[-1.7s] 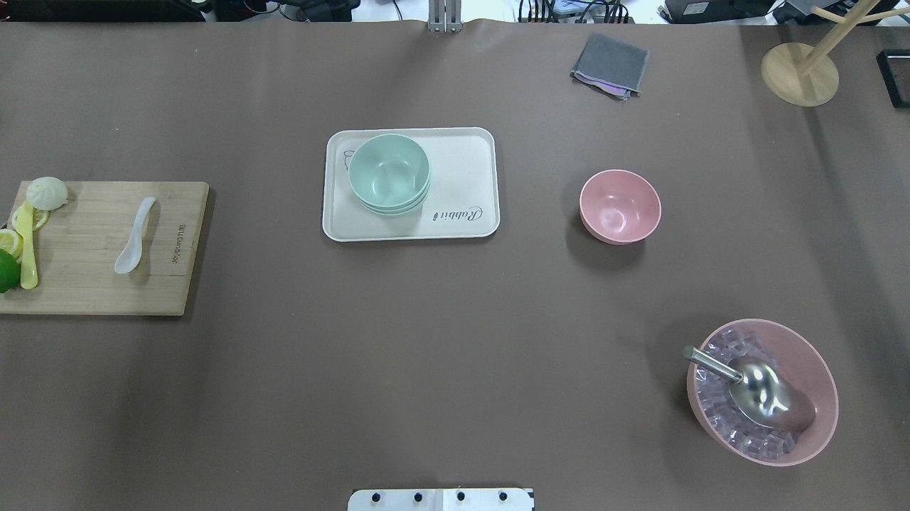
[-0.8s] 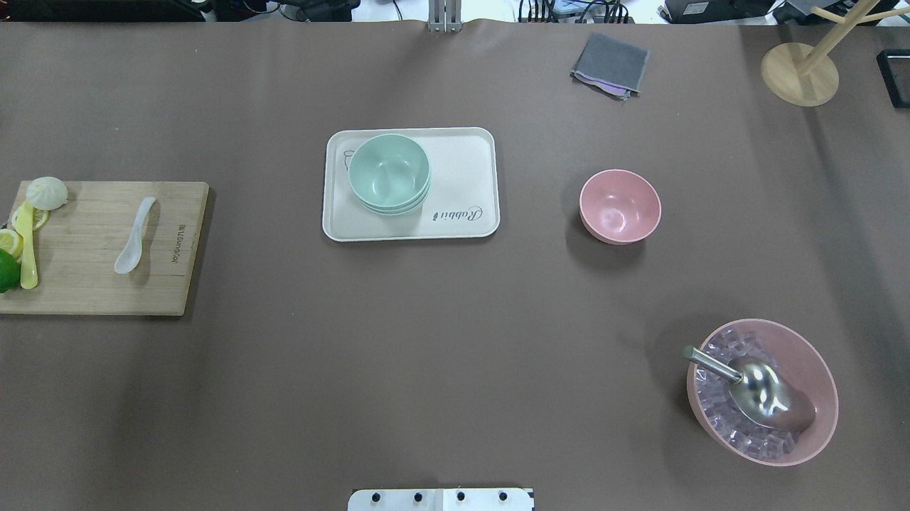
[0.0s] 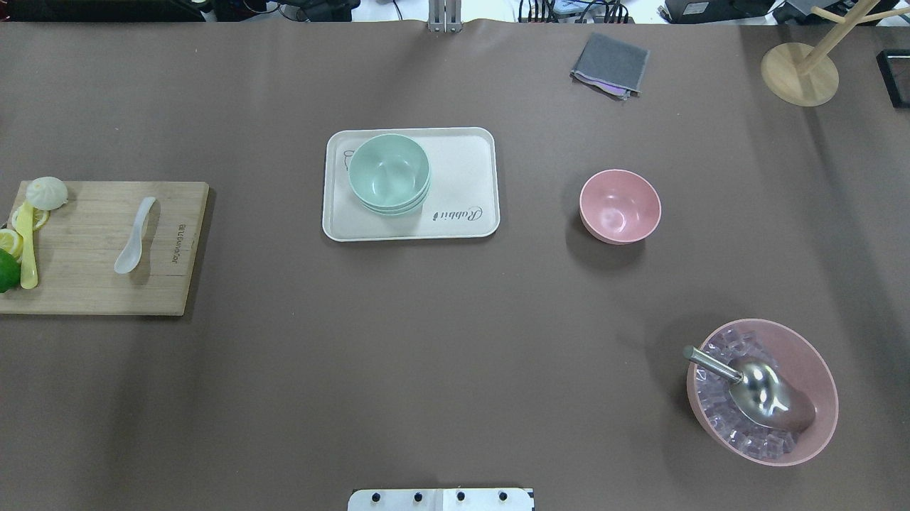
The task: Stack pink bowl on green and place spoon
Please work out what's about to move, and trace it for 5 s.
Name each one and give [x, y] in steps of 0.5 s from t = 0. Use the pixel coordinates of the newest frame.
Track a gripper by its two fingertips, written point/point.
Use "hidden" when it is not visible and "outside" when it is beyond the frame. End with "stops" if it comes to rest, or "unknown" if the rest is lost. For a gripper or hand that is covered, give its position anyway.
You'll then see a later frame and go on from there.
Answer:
robot's left gripper: outside outside outside outside outside outside outside outside outside outside/[13, 119] [10, 113]/[64, 114]
robot's right gripper: outside outside outside outside outside outside outside outside outside [836, 116]/[885, 108] [726, 134]/[774, 132]

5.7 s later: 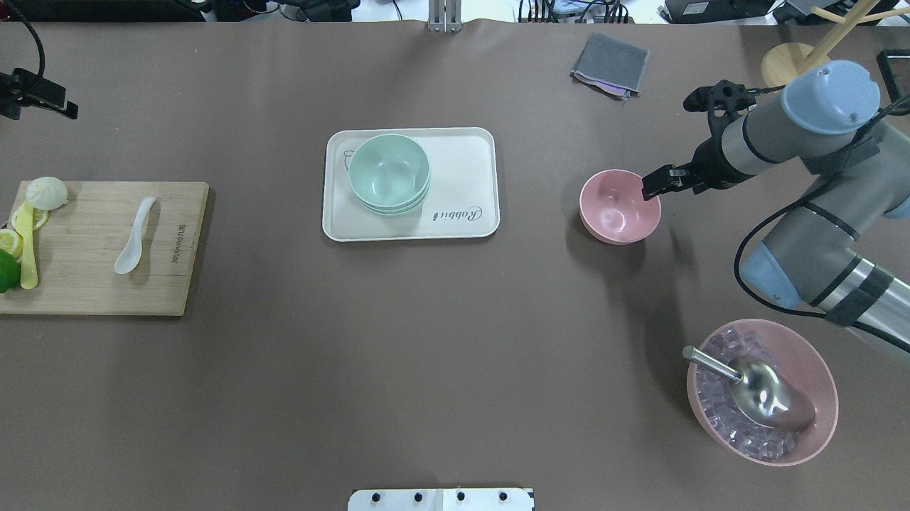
small pink bowl: [620, 207] [623, 188] [626, 168] [628, 149] [605, 117] [588, 102] [576, 100] [568, 99] [566, 99] stops
robot's left gripper: [19, 112]/[73, 112] [20, 110]/[74, 111] [22, 111]/[76, 112] [51, 133]/[103, 136] [89, 168]/[139, 171] [112, 200]/[161, 205] [130, 211]/[163, 216] [127, 219]/[153, 223] [128, 222]/[152, 226] [140, 222]/[149, 223] [143, 222]/[152, 223]
robot's right gripper: [646, 194]/[692, 188] [639, 217]/[677, 211] [657, 202]/[662, 202] [663, 152]/[665, 152] [638, 120]/[640, 120] [617, 110]/[619, 111] [609, 112]/[611, 112] [606, 110]/[608, 111] stops

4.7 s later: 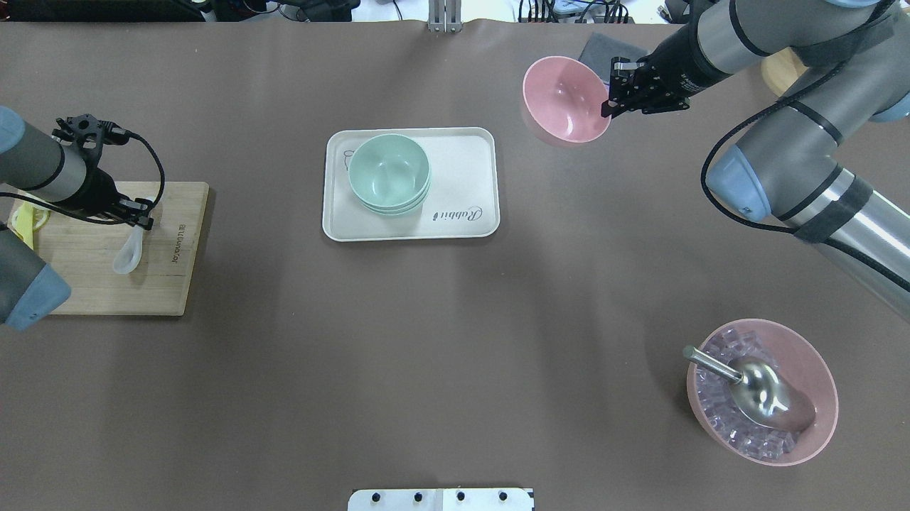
small pink bowl: [564, 101] [558, 102] [491, 114] [429, 130] [402, 143] [391, 150] [387, 156] [387, 167] stops
white soup spoon: [134, 238] [132, 223] [127, 176] [129, 158] [133, 152] [134, 150] [134, 150] [134, 150] [168, 140] [305, 139] [360, 145]
robot's left gripper: [141, 222]/[149, 223] [140, 210]/[149, 211] [131, 155]/[141, 155] [137, 136]/[146, 136] [139, 133]/[149, 132] [139, 133]/[149, 133] [139, 134]/[149, 133] [139, 134]/[148, 133] [171, 121]/[181, 120] [304, 122]/[313, 118] [385, 121]/[393, 118]
robot's right gripper: [604, 113]/[606, 113] [598, 113]/[600, 114] [532, 127]/[534, 127] [455, 149]/[457, 150] [440, 160]/[442, 161] [432, 168]/[434, 168] [427, 173]/[430, 174] [420, 169]/[444, 180] [416, 150]/[464, 173] [466, 135]/[515, 155] [531, 131]/[580, 145]

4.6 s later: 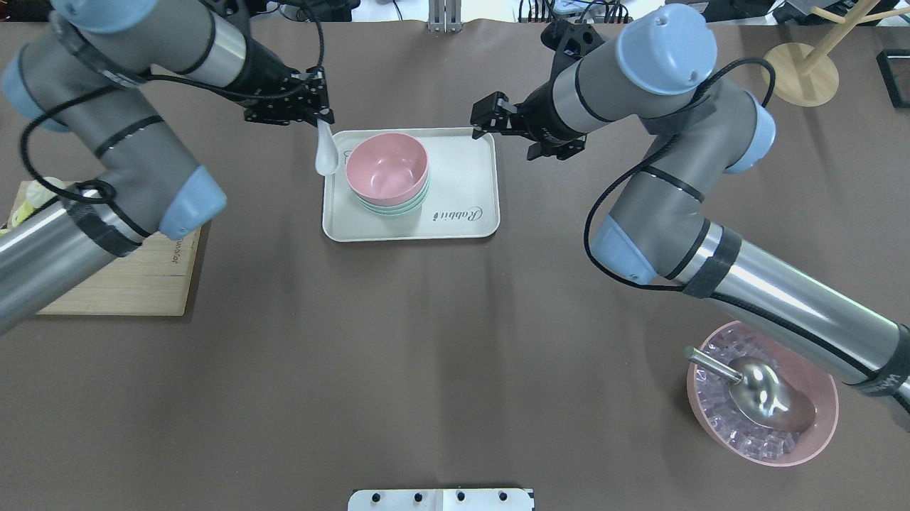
white soup spoon: [326, 139] [366, 146] [391, 152] [386, 157] stops
robot's left gripper: [323, 121]/[332, 118] [388, 123]/[397, 120] [381, 134]/[390, 131] [347, 136]/[389, 121] [238, 109]/[291, 109] [59, 81]/[115, 92] outside/[12, 98] outside outside outside outside
robot's right gripper: [478, 134]/[527, 153] [536, 130]/[585, 145] [543, 130]/[591, 143] [552, 126]/[600, 140] [641, 125]/[692, 127] [814, 128]/[865, 119] outside outside outside outside outside

